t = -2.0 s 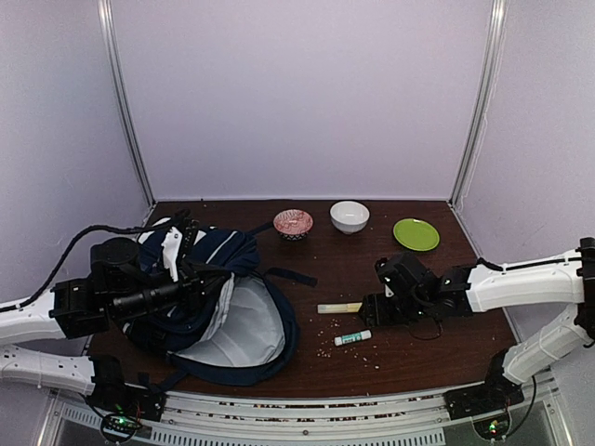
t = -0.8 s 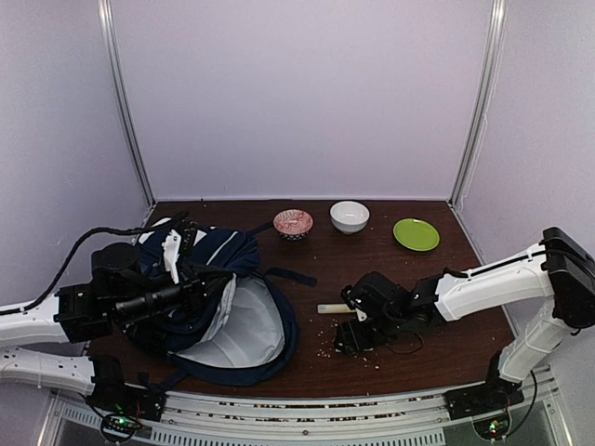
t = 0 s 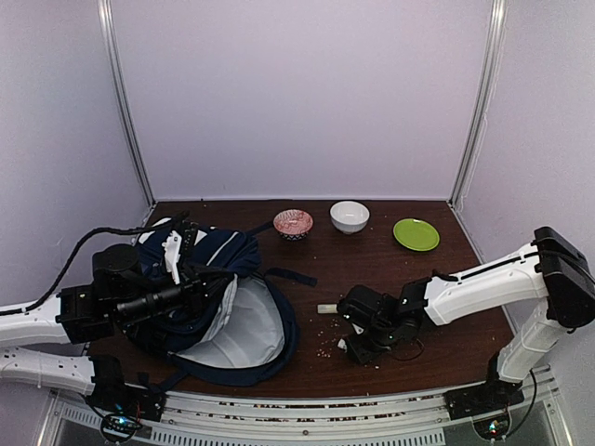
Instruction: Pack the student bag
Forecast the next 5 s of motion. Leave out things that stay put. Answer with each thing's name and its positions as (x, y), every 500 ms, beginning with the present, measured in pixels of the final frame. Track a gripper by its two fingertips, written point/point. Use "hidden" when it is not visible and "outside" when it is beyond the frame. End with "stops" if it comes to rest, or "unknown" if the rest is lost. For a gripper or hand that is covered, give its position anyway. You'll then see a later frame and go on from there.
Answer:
white and green glue stick: (355, 346) (356, 340) (317, 299) (255, 310) (239, 306) hidden (230, 310) hidden hidden (230, 310) (230, 310)
right gripper: (353, 361)/(345, 347) (355, 349)/(350, 337) (316, 304)/(313, 296) (254, 313)/(251, 305) (236, 307)/(235, 299) (231, 302)/(231, 292) (232, 290)/(232, 270) (304, 288)/(304, 272) (329, 288)/(329, 274) (327, 297)/(327, 282) (324, 326)/(320, 312)

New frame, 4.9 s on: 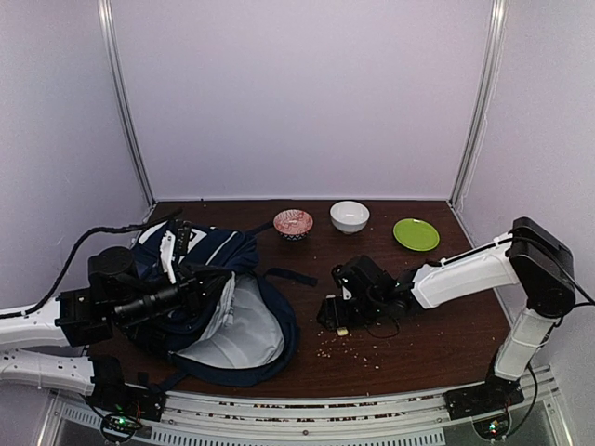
navy blue backpack: (210, 301) (210, 301) (210, 301) (209, 301) (208, 301) (200, 298) (198, 298) (198, 298) (200, 298) (227, 299) (249, 300)
white and green glue stick: (230, 310) (230, 310) (230, 310) (230, 310) (230, 310) hidden (218, 306) (218, 306) (218, 306) hidden hidden
yellow highlighter: (337, 315) (336, 316) (331, 315) (294, 311) (257, 306) (221, 305) (224, 336) (224, 336) (227, 336) (264, 327) (290, 328)
left gripper: (232, 274)/(231, 270) (231, 274)/(230, 271) (230, 276)/(229, 273) (231, 272)/(230, 268) (232, 268)/(231, 264) (220, 263)/(219, 260) (218, 267)/(217, 263) (221, 270)/(220, 266) (225, 270)/(224, 266) (271, 259)/(270, 255) (321, 267)/(320, 262)
right gripper: (323, 326)/(319, 312) (330, 324)/(326, 312) (327, 326)/(323, 316) (290, 319)/(287, 310) (253, 312)/(251, 305) (220, 303)/(217, 295) (227, 312)/(218, 298) (275, 319)/(266, 304) (275, 329)/(269, 323) (327, 310)/(324, 305) (346, 308)/(344, 302)

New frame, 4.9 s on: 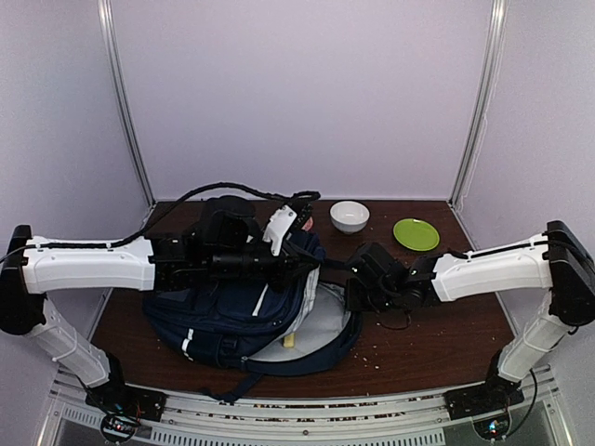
left gripper: (320, 266)/(319, 262) (323, 271)/(322, 263) (245, 272)/(243, 250) (209, 304)/(207, 290) (206, 295)/(204, 285) (204, 282)/(203, 276) (202, 279)/(202, 274) (200, 278)/(199, 273) (191, 273)/(190, 268) (188, 272)/(187, 268) (199, 285)/(198, 280)
right gripper: (349, 309)/(346, 304) (339, 303)/(337, 298) (344, 291)/(343, 273) (341, 339)/(341, 322) (333, 325)/(332, 312) (324, 304)/(324, 296) (339, 309)/(339, 304) (345, 307)/(345, 302) (347, 315)/(347, 309) (338, 317)/(338, 311) (331, 316)/(330, 311)

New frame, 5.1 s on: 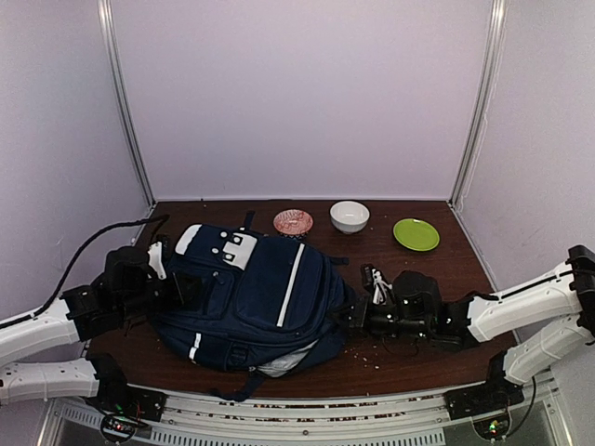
left gripper: (203, 288)/(202, 283) (206, 286)/(205, 282) (207, 286)/(206, 282) (204, 285)/(203, 280) (183, 281)/(182, 276) (175, 289)/(174, 284) (169, 295)/(168, 290) (169, 297)/(168, 292) (169, 299)/(168, 294) (171, 297)/(170, 293) (182, 301)/(181, 294)
right gripper: (329, 316)/(329, 310) (329, 313)/(329, 309) (337, 324)/(337, 320) (341, 332)/(341, 327) (315, 339)/(317, 328) (271, 372)/(277, 356) (241, 391)/(250, 374) (245, 378)/(254, 365) (250, 366)/(258, 357) (254, 362)/(261, 354) (259, 363)/(265, 355)

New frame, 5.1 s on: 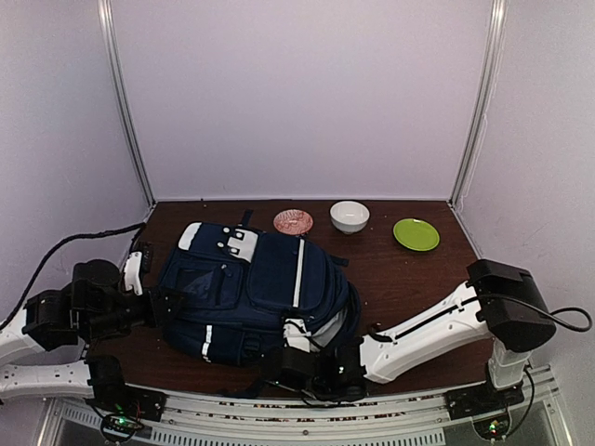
navy blue backpack: (257, 294) (257, 294) (255, 293) (255, 293) (255, 286) (255, 276) stops
left gripper: (186, 303)/(184, 295) (224, 339)/(220, 326) (258, 360)/(245, 348) (269, 357)/(253, 347) (265, 339)/(254, 332) (258, 318)/(254, 314) stops
right gripper: (260, 363)/(266, 355) (275, 358)/(278, 345) (306, 344)/(308, 336) (331, 329)/(332, 323) (318, 328)/(320, 320) (287, 333)/(291, 324) (269, 343)/(273, 331) (261, 327)/(264, 318) (259, 321)/(261, 317) (280, 326)/(281, 321) (292, 326)/(293, 321)

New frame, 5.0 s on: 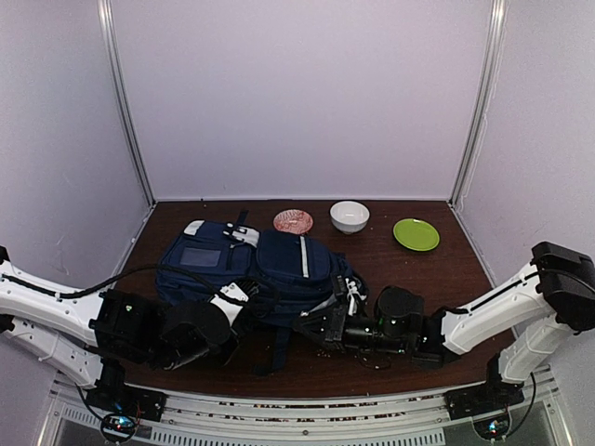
left gripper: (259, 316)/(256, 312) (258, 318)/(254, 314) (253, 322)/(249, 319) (255, 322)/(251, 319) (253, 321)/(249, 318) (251, 321)/(247, 317) (249, 320)/(245, 316) (246, 319)/(243, 316) (244, 319)/(241, 315) (243, 321)/(239, 318) (241, 323)/(237, 320)
right gripper: (292, 326)/(293, 321) (322, 324)/(323, 319) (333, 323)/(334, 315) (322, 321)/(329, 313) (317, 323)/(324, 317) (321, 322)/(326, 317) (321, 321)/(326, 316) (321, 320)/(326, 315) (322, 320)/(327, 314) (328, 320)/(331, 314) (324, 324)/(327, 315)

